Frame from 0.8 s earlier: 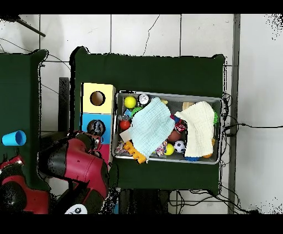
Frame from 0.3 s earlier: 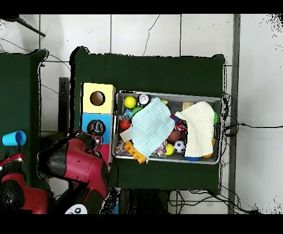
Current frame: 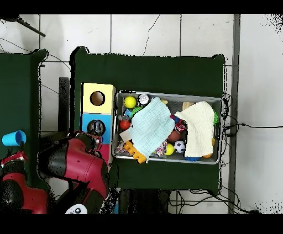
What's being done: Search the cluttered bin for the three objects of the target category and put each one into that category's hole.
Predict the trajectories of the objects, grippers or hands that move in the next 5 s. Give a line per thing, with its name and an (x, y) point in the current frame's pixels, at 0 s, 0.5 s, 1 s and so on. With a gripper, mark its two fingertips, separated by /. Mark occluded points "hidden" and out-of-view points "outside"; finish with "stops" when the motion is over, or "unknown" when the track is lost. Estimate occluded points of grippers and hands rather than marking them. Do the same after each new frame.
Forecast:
gripper: (96, 131)/(100, 132) (95, 131)/(103, 134) (96, 131)/(105, 134) (97, 127)/(105, 130) (103, 128)/(112, 131) (110, 133)/(119, 136) (109, 135)/(118, 138) (112, 135)/(121, 137) (125, 130)/(134, 134) stops

